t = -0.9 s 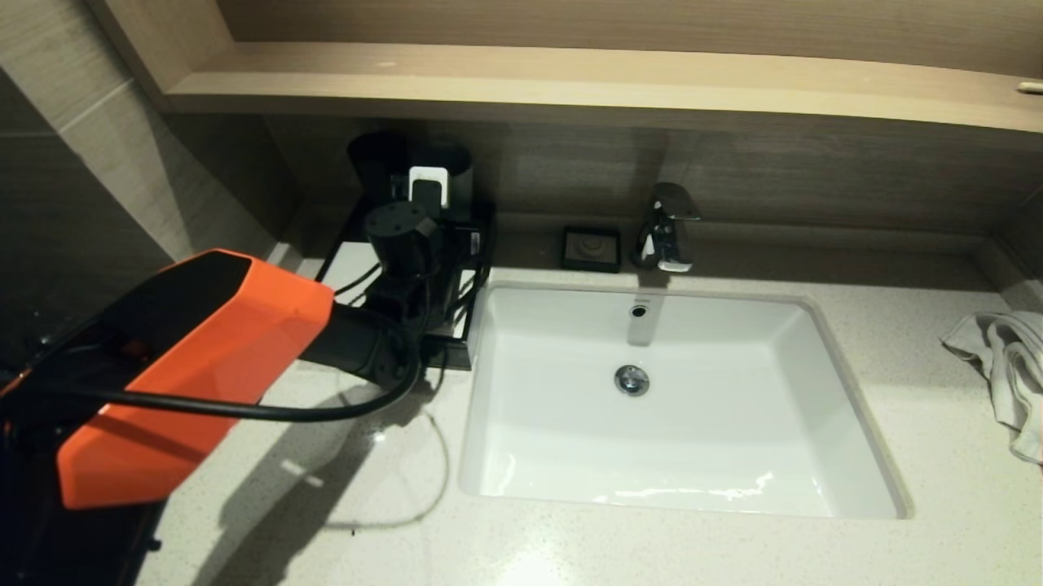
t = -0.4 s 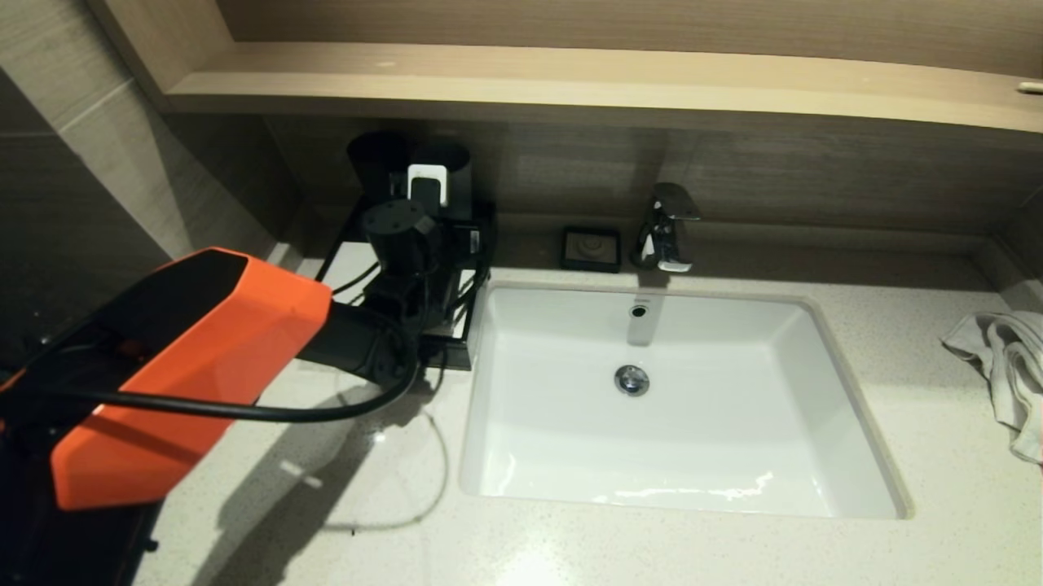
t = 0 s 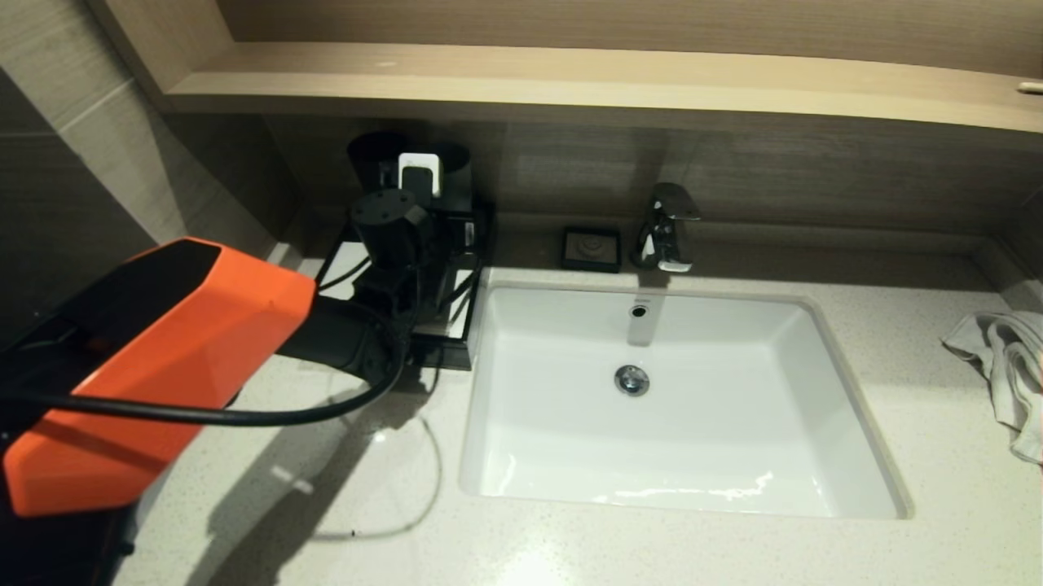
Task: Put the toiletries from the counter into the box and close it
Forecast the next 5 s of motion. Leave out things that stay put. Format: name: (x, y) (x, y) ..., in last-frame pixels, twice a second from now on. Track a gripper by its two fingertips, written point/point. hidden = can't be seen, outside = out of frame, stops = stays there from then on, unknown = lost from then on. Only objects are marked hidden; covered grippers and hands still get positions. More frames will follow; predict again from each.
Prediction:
robot's left gripper: (408, 190)/(480, 195) (394, 202)/(471, 209) (372, 215)/(455, 221) (339, 243)/(404, 249) (309, 288)/(312, 288) (215, 326)/(218, 327) (134, 388)/(137, 388) (70, 479)/(73, 479) (15, 501)/(19, 501) outside outside

